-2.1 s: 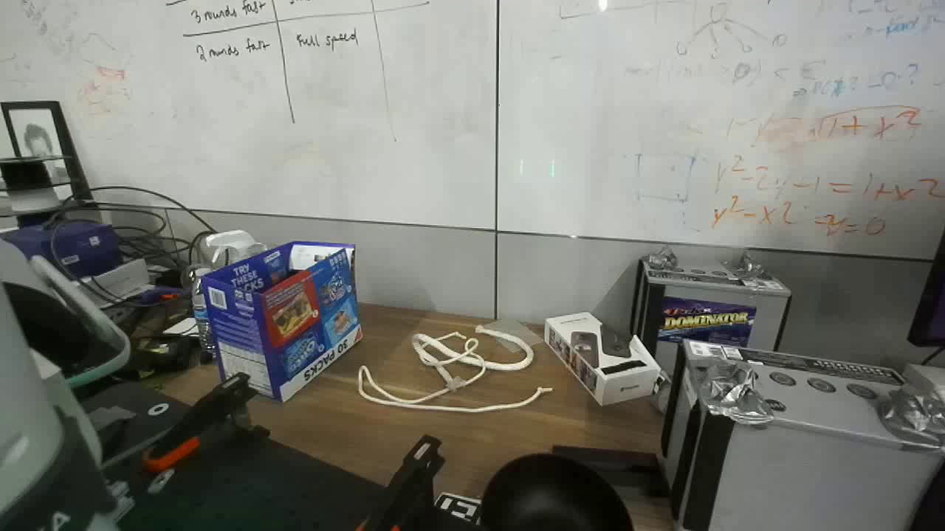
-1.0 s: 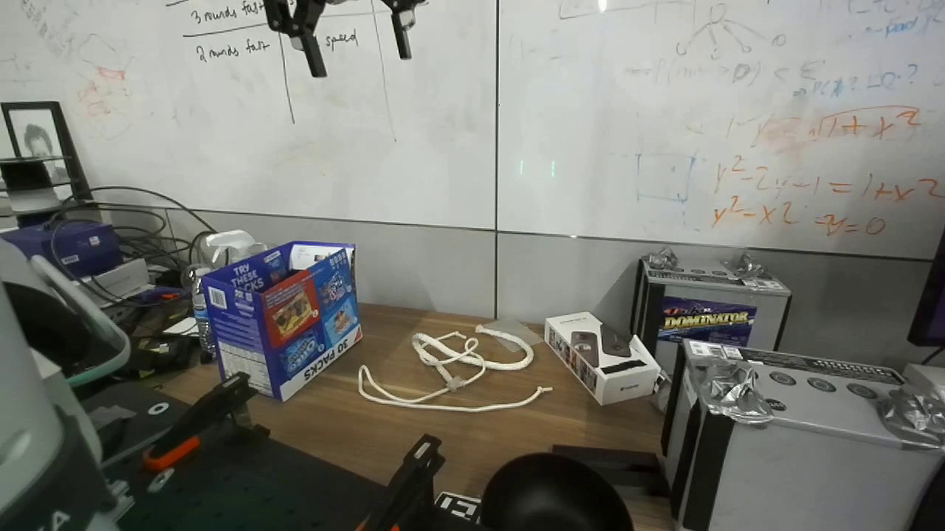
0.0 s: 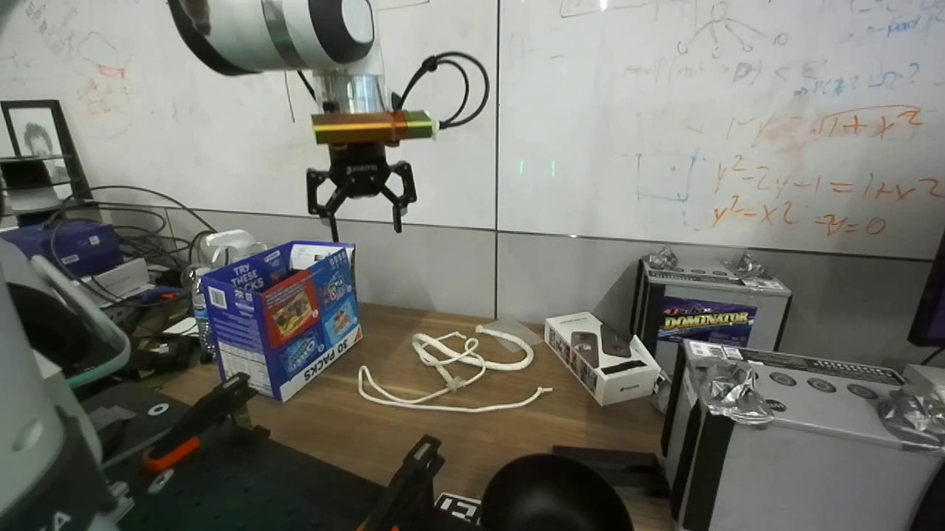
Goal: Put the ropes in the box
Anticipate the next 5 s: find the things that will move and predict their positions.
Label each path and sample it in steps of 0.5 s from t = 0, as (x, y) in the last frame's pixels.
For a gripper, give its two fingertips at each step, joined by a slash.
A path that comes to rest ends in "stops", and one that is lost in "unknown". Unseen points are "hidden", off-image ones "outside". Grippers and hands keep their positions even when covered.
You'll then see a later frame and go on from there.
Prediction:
thick white rope: (471, 355) (471, 355) (471, 355) (471, 355) (471, 355) (471, 355) (473, 355) (474, 359) (447, 357) (410, 313) (389, 233)
gripper: (396, 231)/(340, 241) (409, 253)/(363, 269) (429, 274)/(389, 289) (439, 310)/(400, 325) (442, 325)/(404, 340) (444, 332)/(407, 346) (441, 341)/(415, 351) (433, 352)/(428, 354) (412, 345)/(407, 346) (383, 257)/(378, 255) (375, 153)/(369, 152)

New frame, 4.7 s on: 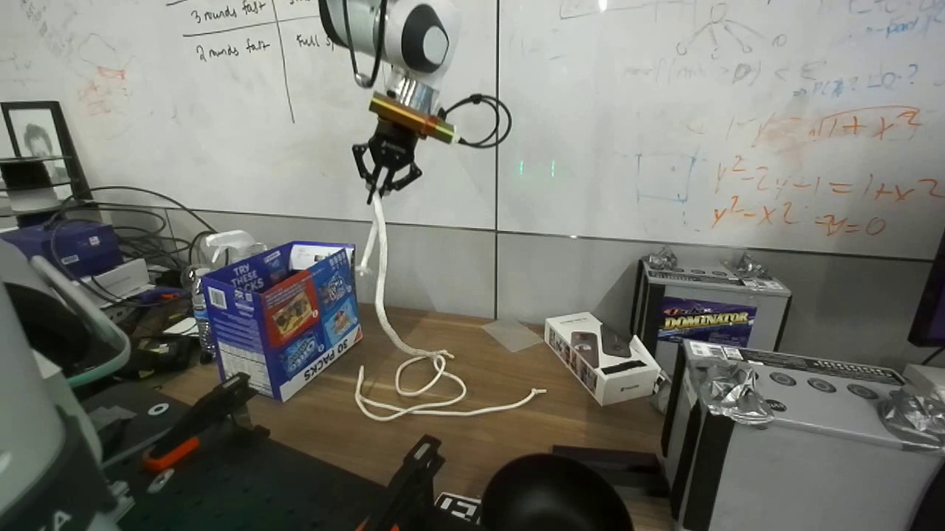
thick white rope: (393, 286) (380, 189) (276, 124) (259, 149) (241, 173) (225, 198) (242, 219) (258, 240) (267, 252) hidden hidden
gripper: (377, 208)/(372, 206) (358, 105)/(353, 104) (252, 8)/(245, 6) (193, 22)/(186, 20) (210, 95)/(203, 92) (216, 112)/(209, 109) (238, 145)/(232, 143) (253, 181)/(248, 180) (271, 205)/(251, 200) (303, 188)/(255, 178) (333, 194)/(273, 189)

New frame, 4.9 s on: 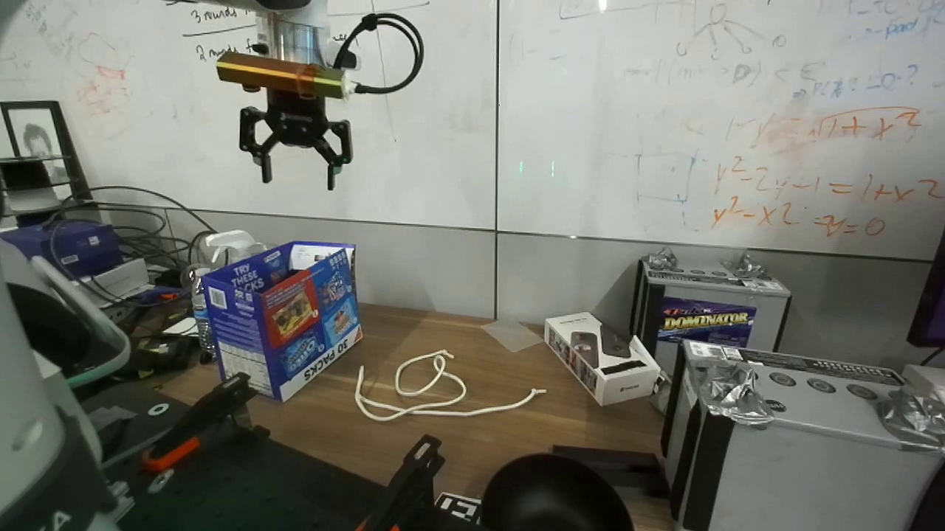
gripper: (331, 188)/(272, 183) (348, 238)/(287, 242) (372, 278)/(325, 299) (378, 303)/(336, 329) (375, 349)/(342, 376) (413, 353)/(389, 383) (414, 373)/(390, 404) (412, 382)/(387, 413) (418, 382)/(393, 413) (424, 389)/(400, 419) (422, 388)/(400, 418)

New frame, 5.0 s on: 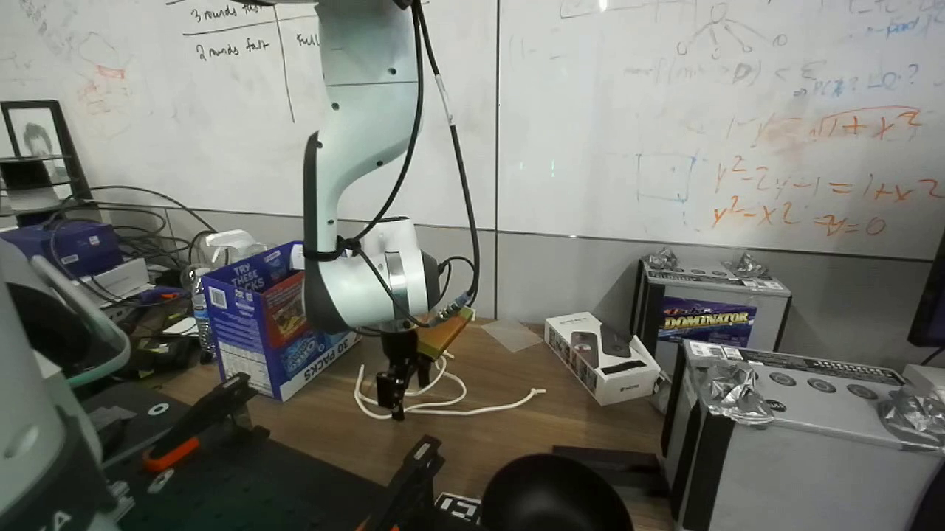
thin white rope: (437, 391) (437, 391) (438, 390) (438, 390) (439, 389) (440, 387) (441, 385) (421, 394) (354, 392) (315, 300) (294, 234)
gripper: (422, 388)/(400, 418) (422, 390)/(399, 419) (423, 390)/(400, 419) (426, 387)/(401, 415) (429, 387)/(404, 415) (426, 393)/(410, 412) (420, 398)/(418, 401) (397, 408)/(395, 409) (324, 388)/(322, 388) (292, 261)/(290, 260) (272, 142)/(269, 140)

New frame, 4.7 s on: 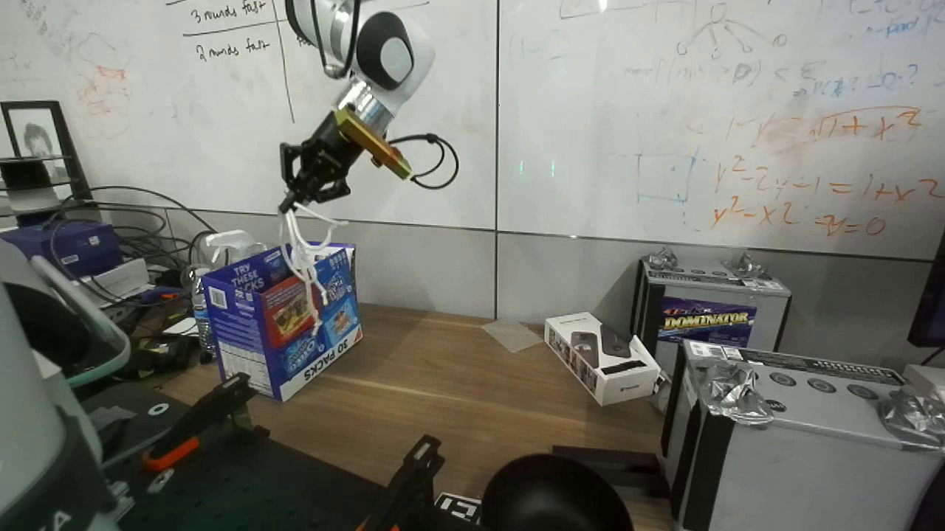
thin white rope: (307, 260) (287, 222) (266, 183) (261, 189) (264, 223) (266, 240) (260, 251) hidden hidden hidden hidden
gripper: (288, 218)/(286, 216) (264, 118)/(261, 116) (244, 116)/(241, 114) (240, 143)/(237, 141) (248, 179)/(245, 178) (252, 197)/(250, 196) (248, 212)/(240, 207) (286, 219)/(248, 206) (345, 175)/(285, 170) (357, 117)/(287, 115) (327, 21)/(240, 22)

